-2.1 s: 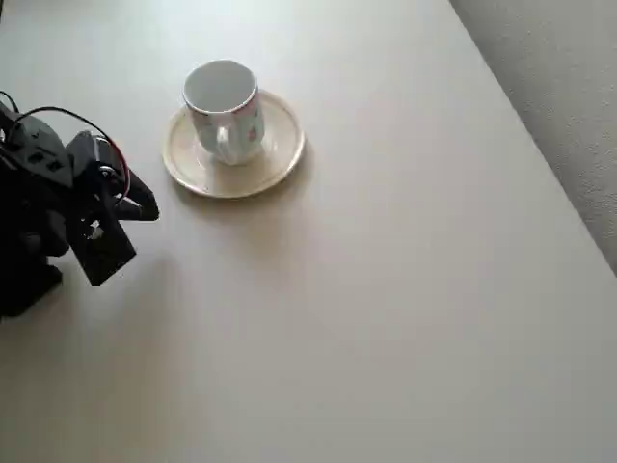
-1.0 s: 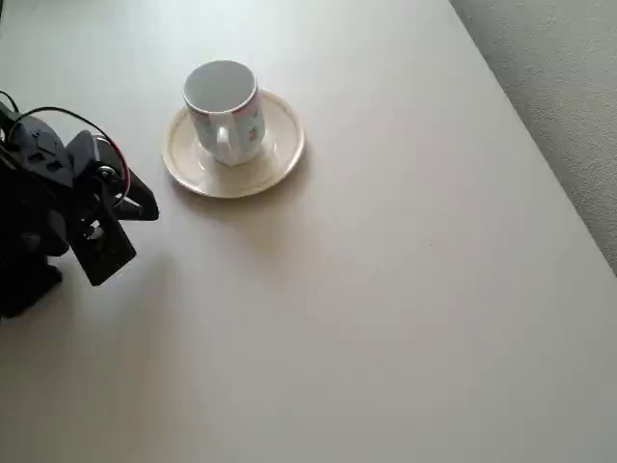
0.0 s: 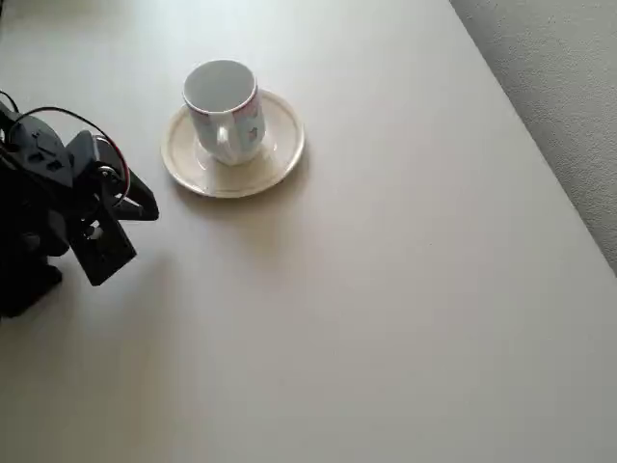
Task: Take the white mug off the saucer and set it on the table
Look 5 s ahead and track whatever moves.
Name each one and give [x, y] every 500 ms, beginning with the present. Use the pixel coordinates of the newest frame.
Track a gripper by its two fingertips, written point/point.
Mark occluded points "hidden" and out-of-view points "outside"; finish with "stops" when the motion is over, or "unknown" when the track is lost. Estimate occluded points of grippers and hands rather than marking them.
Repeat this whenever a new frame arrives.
white mug: [225, 113] [225, 113] [225, 113] [225, 113] [225, 113] [224, 113] [221, 100] [222, 125] [229, 213] [228, 223] [233, 222]
black robot gripper: [158, 213]/[155, 218] [155, 159]/[139, 185] [151, 105]/[122, 151] [188, 59]/[152, 97] [223, 120]/[183, 149] [222, 132]/[198, 152] [204, 125]/[196, 133] [204, 142]/[196, 150] [223, 222]/[212, 232] [235, 229]/[210, 250] [225, 196]/[192, 227]

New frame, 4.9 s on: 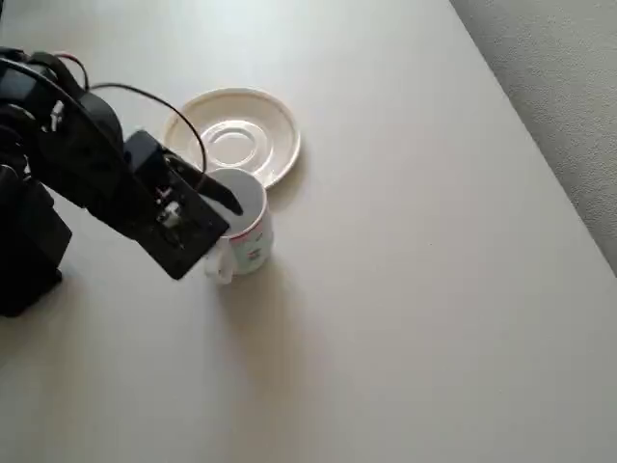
black robot gripper: [241, 213]/[202, 246] [162, 126]/[150, 153] [157, 185]/[154, 194] [158, 204]/[156, 209] stops

